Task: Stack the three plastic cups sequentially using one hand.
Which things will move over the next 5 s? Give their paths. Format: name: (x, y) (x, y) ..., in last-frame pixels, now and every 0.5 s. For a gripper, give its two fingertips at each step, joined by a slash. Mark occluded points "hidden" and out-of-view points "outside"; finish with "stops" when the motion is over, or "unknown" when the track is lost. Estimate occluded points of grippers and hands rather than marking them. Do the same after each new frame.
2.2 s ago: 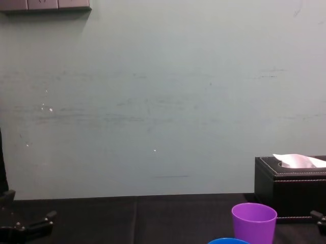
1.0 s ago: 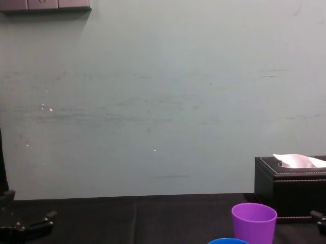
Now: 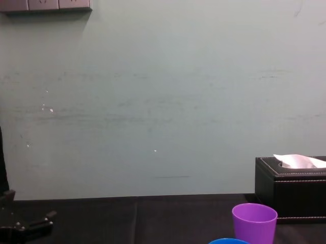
yellow plastic cup: hidden hidden hidden hidden hidden hidden hidden hidden (309, 230) (294, 200) (274, 172)
right gripper: outside outside outside outside outside outside outside outside (300, 235)/(317, 218) (281, 200)/(299, 185) (259, 167)/(278, 155)

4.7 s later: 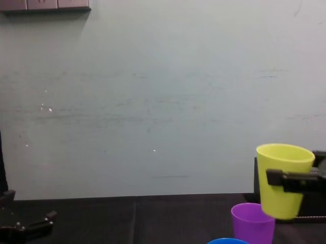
yellow plastic cup: (284, 180) (268, 166) (260, 169) (257, 176) (254, 185) (251, 195) (251, 197) (253, 226) stops
right gripper: (269, 177)/(288, 163) (253, 161)/(271, 149) (245, 164)/(263, 153) (242, 171)/(260, 160) (239, 180)/(257, 169) (236, 191)/(254, 179) (235, 194)/(254, 180) (234, 194)/(263, 177) (241, 177)/(271, 161) (275, 207)/(301, 184) outside

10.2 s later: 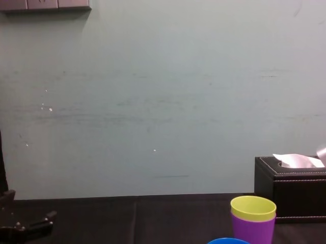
blue plastic cup: (229, 242) (232, 241) (237, 212) (243, 167) (249, 160) (254, 172) (254, 182) (254, 188) (253, 197) (253, 209) (254, 220)
right gripper: outside outside (214, 216)/(238, 205) (222, 165)/(244, 154) (229, 157)/(249, 147) (233, 169)/(253, 159) (234, 179)/(254, 169) (233, 186)/(254, 175) (246, 180)/(271, 171) (269, 169)/(299, 164) (291, 166)/(322, 164)

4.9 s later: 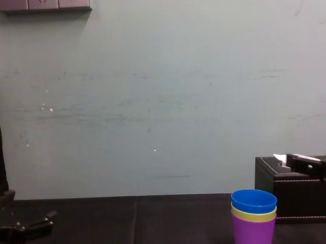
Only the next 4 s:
right gripper: (288, 161)/(321, 159) (305, 188)/(325, 184) (307, 194)/(325, 190) stops

